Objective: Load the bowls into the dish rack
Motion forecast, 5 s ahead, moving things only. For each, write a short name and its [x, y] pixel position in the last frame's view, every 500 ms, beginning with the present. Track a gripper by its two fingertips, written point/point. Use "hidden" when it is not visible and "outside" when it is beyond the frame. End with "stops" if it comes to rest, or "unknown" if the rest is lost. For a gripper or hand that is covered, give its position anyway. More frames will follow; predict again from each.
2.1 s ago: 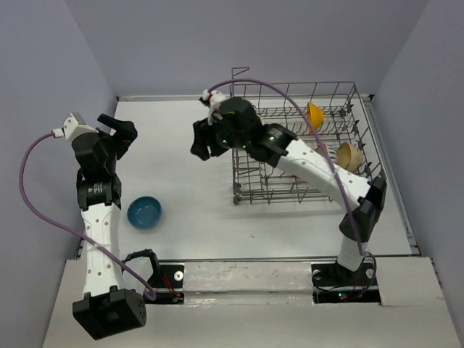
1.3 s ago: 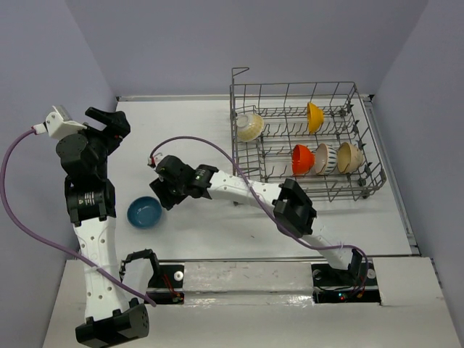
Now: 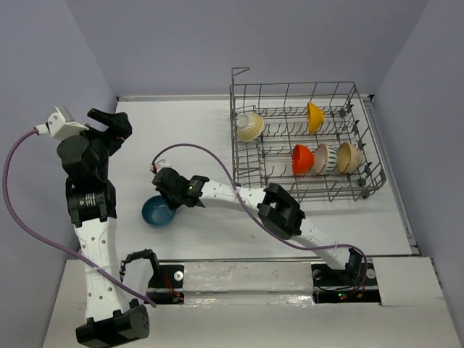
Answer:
blue bowl: [158, 211] [179, 206] [189, 202] [190, 202] [190, 202] [190, 202] hidden [204, 134] [235, 131] [270, 128] [261, 137]
robot's right gripper: [170, 202]/[171, 201] [192, 196]/[194, 195] [201, 194]/[208, 190] [196, 183]/[204, 178] [170, 196]/[177, 190] [172, 207]/[179, 202] [177, 210]/[179, 209] [173, 188]/[174, 188] [271, 99]/[271, 99] [265, 119]/[265, 120] [258, 130]/[258, 130]

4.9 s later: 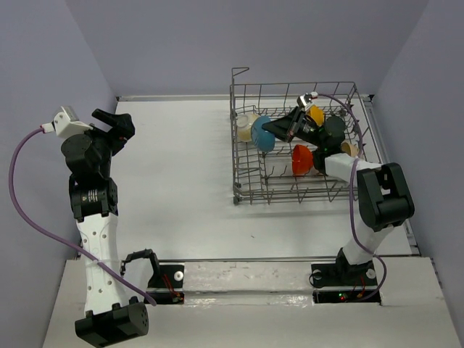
blue bowl: [263, 134] [254, 144] [252, 149] [251, 149] [252, 146] [253, 143] [254, 143] [255, 142] [258, 141] [253, 141] [252, 141]
cream bowl with yellow pattern: [249, 127] [249, 127] [249, 127] [249, 127] [249, 126] [249, 123] [249, 123] [249, 123] [250, 123] [248, 115] [247, 113]
robot's right gripper: [261, 126]/[261, 126] [250, 136]/[250, 136] [247, 141]/[247, 141] [246, 141]/[246, 141] [250, 135]/[252, 136] [255, 133]/[257, 134] [256, 134]/[260, 135] [259, 137]/[264, 138] [264, 139]/[270, 140] [282, 161]/[290, 161] [283, 153]/[291, 153]

